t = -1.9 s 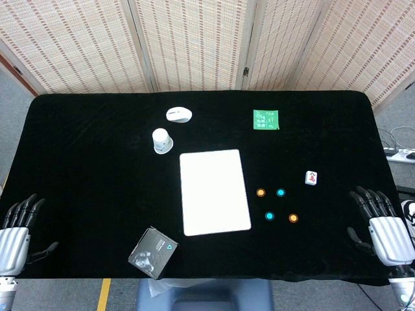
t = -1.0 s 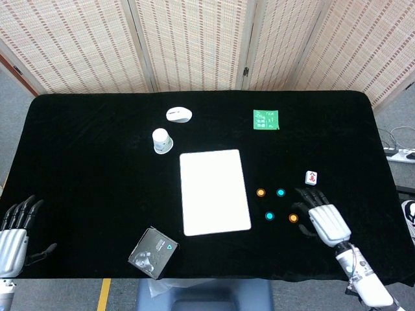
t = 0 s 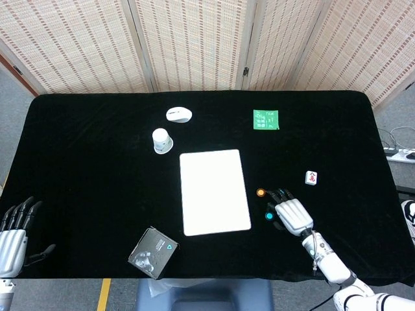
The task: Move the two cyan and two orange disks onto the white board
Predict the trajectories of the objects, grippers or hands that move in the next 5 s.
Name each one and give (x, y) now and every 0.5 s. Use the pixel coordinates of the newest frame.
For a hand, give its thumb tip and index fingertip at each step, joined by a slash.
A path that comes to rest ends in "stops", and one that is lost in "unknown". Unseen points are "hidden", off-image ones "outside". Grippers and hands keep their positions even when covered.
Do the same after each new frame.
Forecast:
cyan disk: (270, 216) (269, 216) (261, 215) (235, 217) (215, 220) (212, 220) stops
right robot hand: (274, 222)/(268, 209) (271, 221)/(267, 210) (263, 220)/(259, 209) (237, 221)/(231, 211) (220, 223)/(208, 209) (238, 212)/(226, 194) (280, 203)/(273, 187) (287, 199)/(282, 185) (283, 197)/(279, 186) (282, 196)/(278, 186) (277, 197)/(272, 187)

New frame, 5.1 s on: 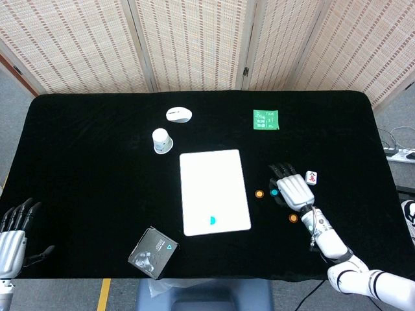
cyan disk: (274, 192) (237, 212) (224, 218) stops
orange disk: (259, 194) hidden (259, 194) (259, 194) (259, 194) (259, 194) (259, 194) (259, 194) (252, 194) (234, 195) (214, 196)
right robot hand: (276, 198)/(271, 187) (240, 217)/(232, 208) (227, 222)/(219, 213) (227, 222)/(217, 211) (247, 207)/(237, 193) (268, 195)/(263, 184) (262, 198)/(257, 188) (262, 198)/(257, 188) (255, 199)/(249, 189) (236, 200)/(230, 190) (217, 201)/(210, 191)

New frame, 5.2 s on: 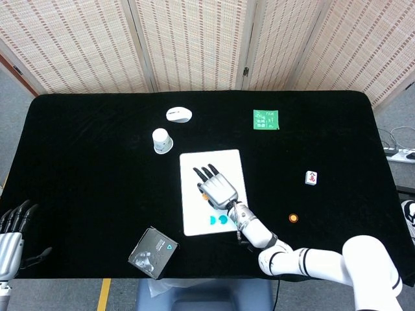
orange disk: (293, 218) hidden hidden (293, 218) (293, 219) (294, 219) (294, 219) (270, 204) (240, 197) (221, 194) (220, 195)
left robot hand: (51, 248)/(38, 205) (53, 247)/(40, 203) (57, 245)/(45, 201) (61, 244)/(50, 200) (61, 244)/(49, 201) (60, 244)/(48, 201) (60, 244)/(48, 201) (58, 244)/(45, 200) (55, 245)/(42, 201) stops
right robot hand: (209, 201)/(202, 192) (231, 197)/(222, 182) (266, 205)/(257, 187) (296, 225)/(289, 207) (299, 227)/(294, 212) (297, 225)/(292, 212) (297, 224)/(292, 213) (273, 209)/(268, 199) (243, 202)/(238, 192) (224, 199)/(218, 189) (225, 196)/(216, 181)

